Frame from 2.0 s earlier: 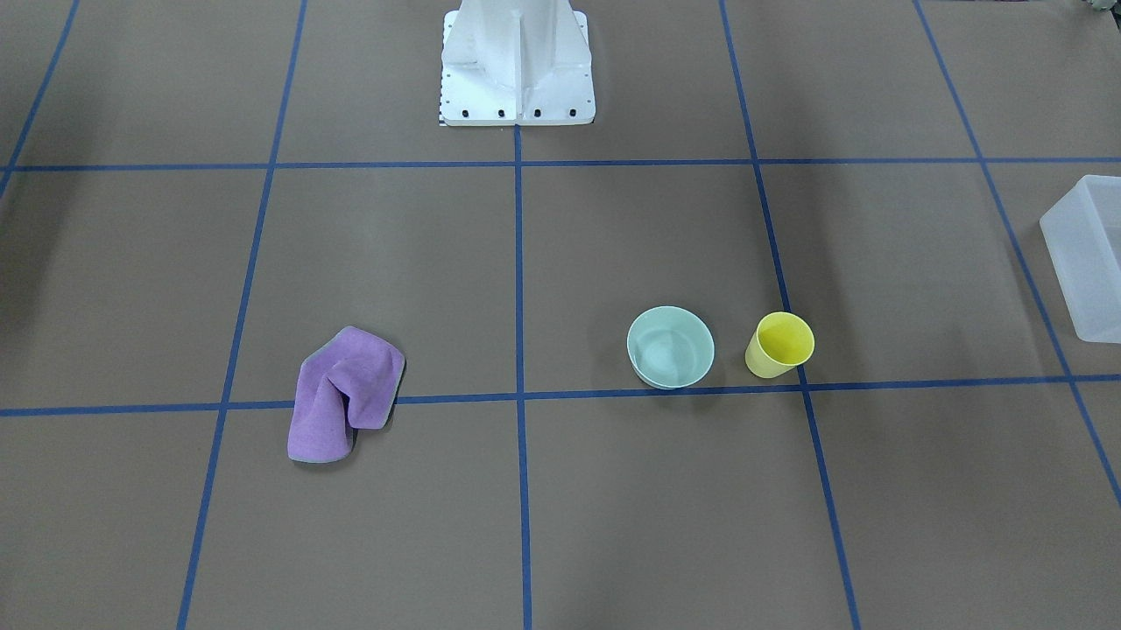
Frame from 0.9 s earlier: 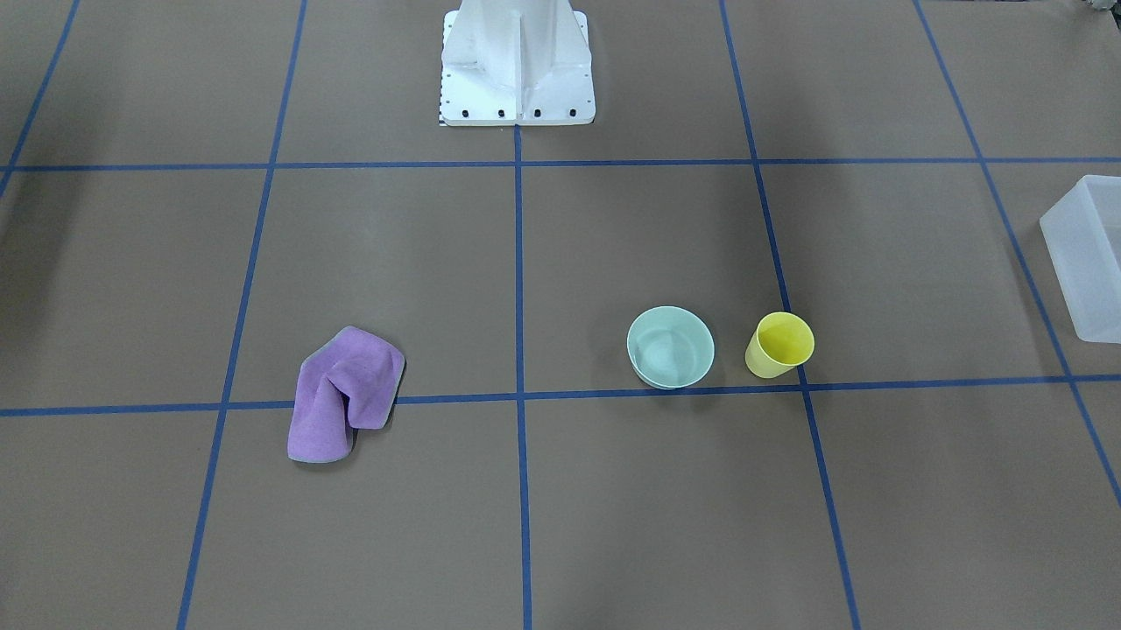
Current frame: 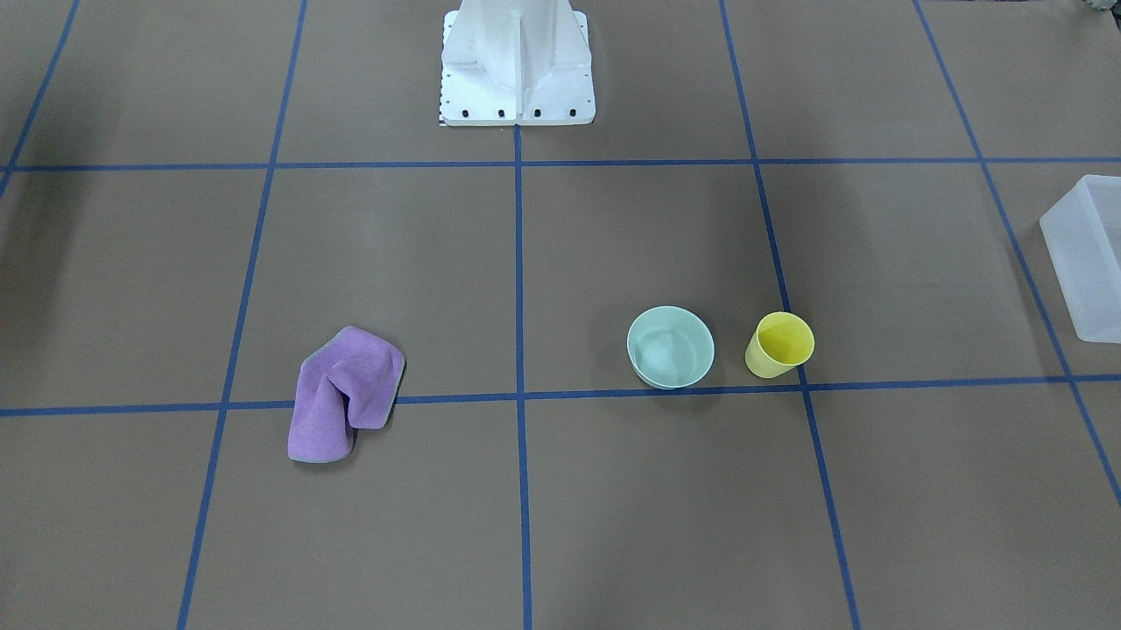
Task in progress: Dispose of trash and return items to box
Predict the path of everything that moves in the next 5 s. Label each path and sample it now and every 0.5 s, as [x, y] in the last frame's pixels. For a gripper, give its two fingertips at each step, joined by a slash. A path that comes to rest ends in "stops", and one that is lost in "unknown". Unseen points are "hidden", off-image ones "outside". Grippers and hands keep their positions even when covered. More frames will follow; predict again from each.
yellow cup: [779, 345] [779, 345] [779, 345] [779, 345] [779, 345] [887, 332] [994, 319] [1086, 308] hidden hidden hidden
robot's left gripper: outside [1117, 278]/[1038, 251] [921, 316]/[855, 305] [865, 343]/[803, 334] [822, 346]/[771, 339] [789, 343]/[784, 342] [895, 337]/[894, 337] outside outside outside outside

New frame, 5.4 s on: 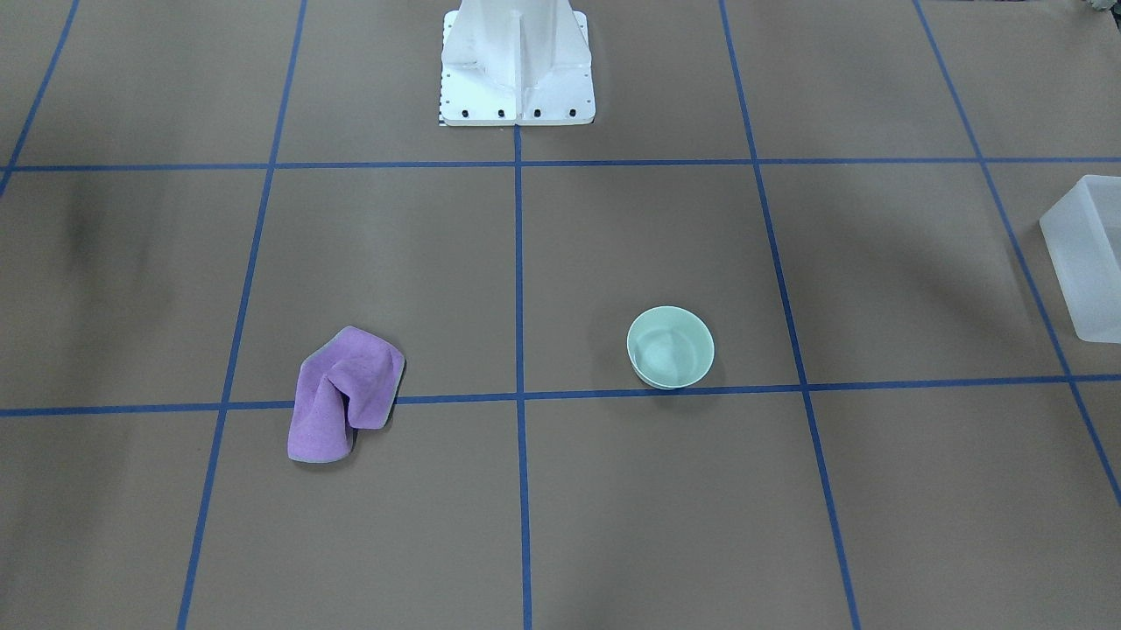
robot's left gripper: outside outside outside [895, 307]/[833, 308] [761, 319]/[706, 322] [733, 336]/[691, 337] [704, 338]/[702, 338] [803, 337]/[802, 337] [1091, 316]/[1090, 316] outside outside
robot's right gripper: outside outside outside outside outside outside outside outside [49, 309]/outside [88, 313]/[14, 316] [127, 323]/[53, 325]

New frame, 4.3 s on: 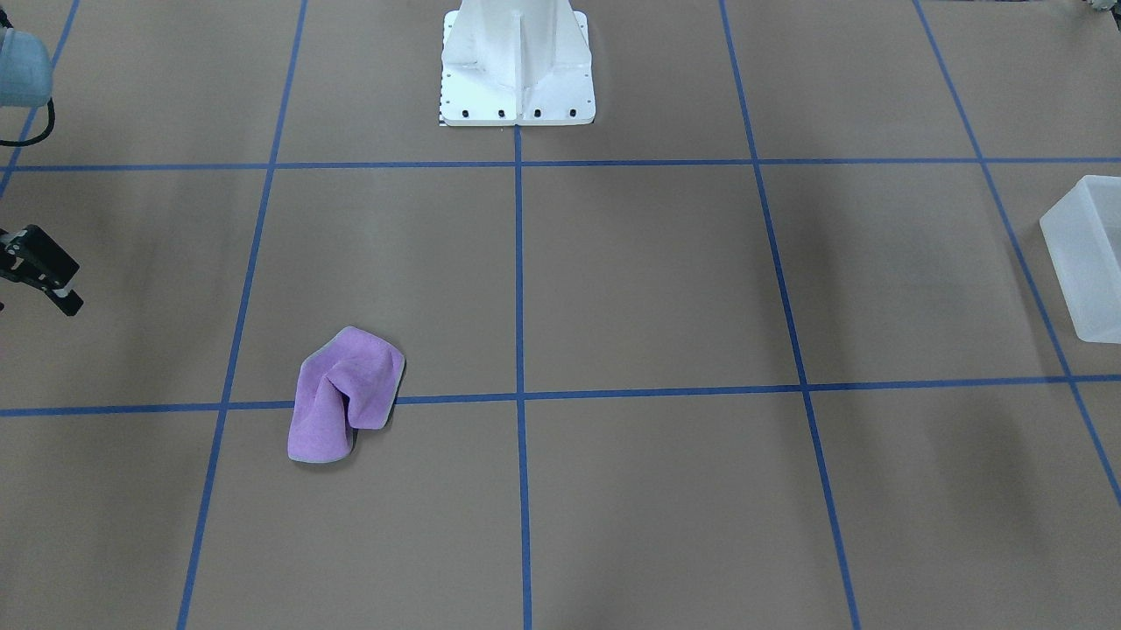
robot's right gripper: [71, 310]/outside [116, 321]/[42, 323] [130, 324]/[56, 326] [130, 325]/[56, 327] [136, 326]/[61, 328] [188, 334]/[114, 333] [299, 341]/[235, 332] [335, 364]/[287, 355] [347, 372]/[302, 359] [344, 386]/[309, 374] [334, 388]/[322, 384]

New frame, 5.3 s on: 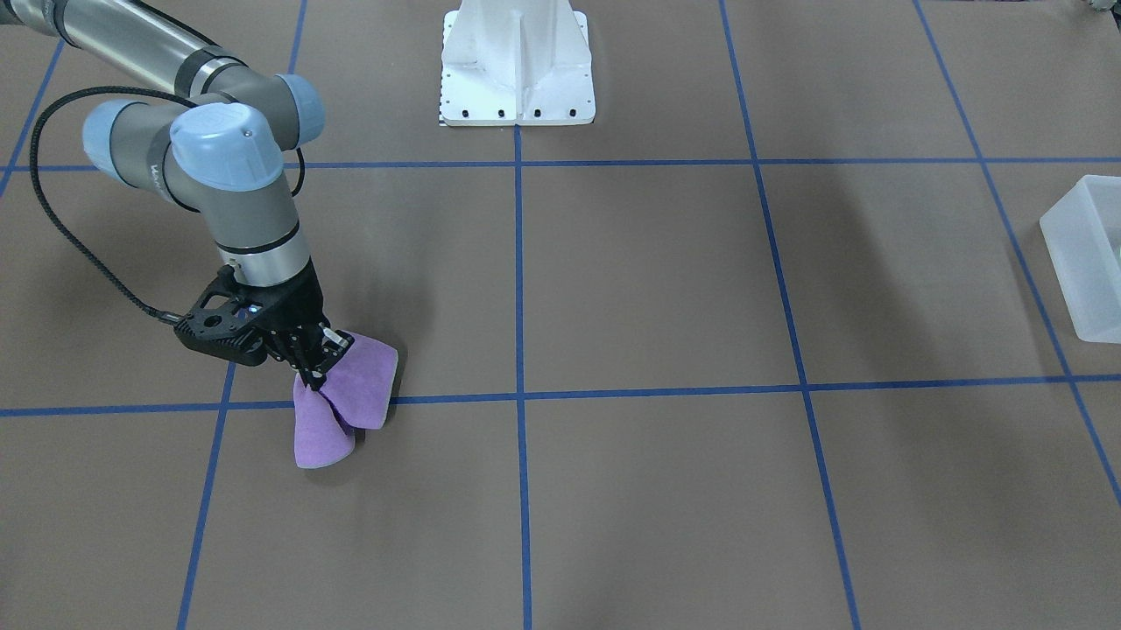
purple cloth: [342, 397] [218, 421] hidden hidden hidden hidden hidden hidden hidden hidden hidden
robot's right gripper: [314, 388]/[312, 388] [201, 407]/[198, 407] outside outside outside outside outside outside outside stops

